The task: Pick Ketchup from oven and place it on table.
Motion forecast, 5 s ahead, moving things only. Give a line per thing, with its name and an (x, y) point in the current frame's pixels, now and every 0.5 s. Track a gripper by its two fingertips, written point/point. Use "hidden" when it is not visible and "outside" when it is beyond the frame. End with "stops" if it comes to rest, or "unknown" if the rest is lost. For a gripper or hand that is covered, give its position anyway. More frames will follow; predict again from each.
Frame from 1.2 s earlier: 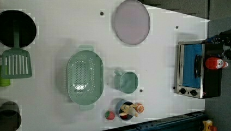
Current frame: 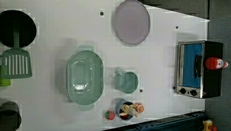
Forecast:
red ketchup bottle: (216, 63) (216, 63) (216, 63) (217, 63) (217, 63) (223, 60) (229, 58) (224, 52) (188, 60) (169, 66) (157, 70)
black robot gripper: outside outside (223, 52)/(223, 69) (210, 55)/(212, 70) (209, 56)/(212, 69) (215, 54)/(217, 67) (221, 55)/(223, 67) (210, 44)/(216, 58) (176, 55)/(183, 65) (158, 62)/(164, 71) (148, 67)/(155, 76)

